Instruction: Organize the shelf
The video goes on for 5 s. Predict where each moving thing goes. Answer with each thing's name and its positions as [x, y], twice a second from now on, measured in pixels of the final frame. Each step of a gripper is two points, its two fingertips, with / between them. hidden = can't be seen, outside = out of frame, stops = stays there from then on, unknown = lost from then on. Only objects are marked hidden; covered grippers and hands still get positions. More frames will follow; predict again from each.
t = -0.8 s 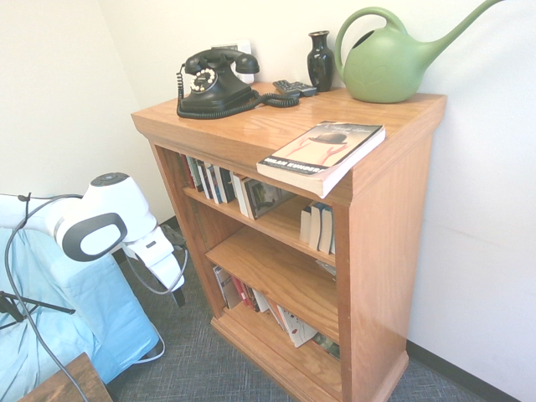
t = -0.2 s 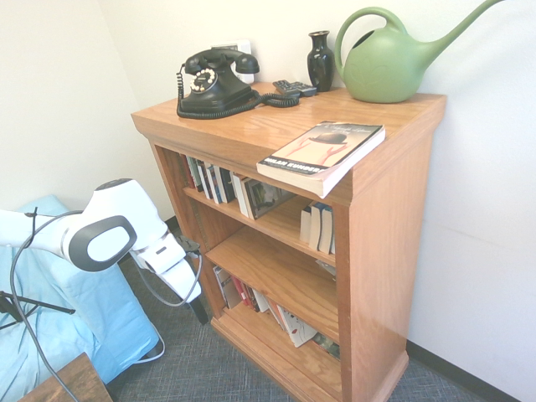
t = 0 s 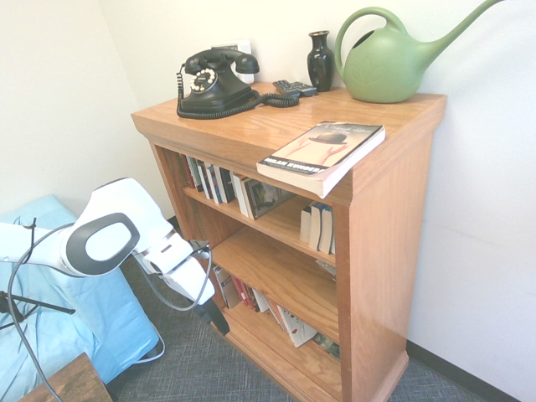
Milan Kundera paperback book: [322, 154] [322, 154] [322, 154] [322, 154] [322, 154] [322, 154] [323, 153] [325, 152] [327, 151] [312, 151] [267, 159]
gripper: [219, 327]/[204, 315] [260, 301]/[246, 308] [269, 245]/[263, 272] [277, 185]/[277, 224] [289, 152]/[287, 193] [310, 145]/[305, 186] [319, 133]/[313, 177] [317, 143]/[313, 171] [318, 153]/[316, 165] [307, 156]/[306, 160] [253, 169]/[252, 172]

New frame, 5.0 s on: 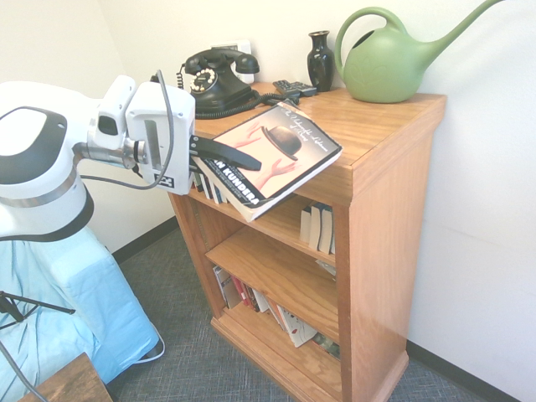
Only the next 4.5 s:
Milan Kundera paperback book: [267, 159] [229, 204] [202, 238] [217, 230] [231, 223] [242, 217] [249, 212] [257, 207] stops
gripper: [253, 169]/[252, 172] [192, 231]/[191, 232] [190, 252]/[188, 251] [210, 252]/[208, 252] [224, 235]/[222, 235] [234, 223]/[231, 222] [242, 214]/[240, 214] [250, 211]/[248, 210] stops

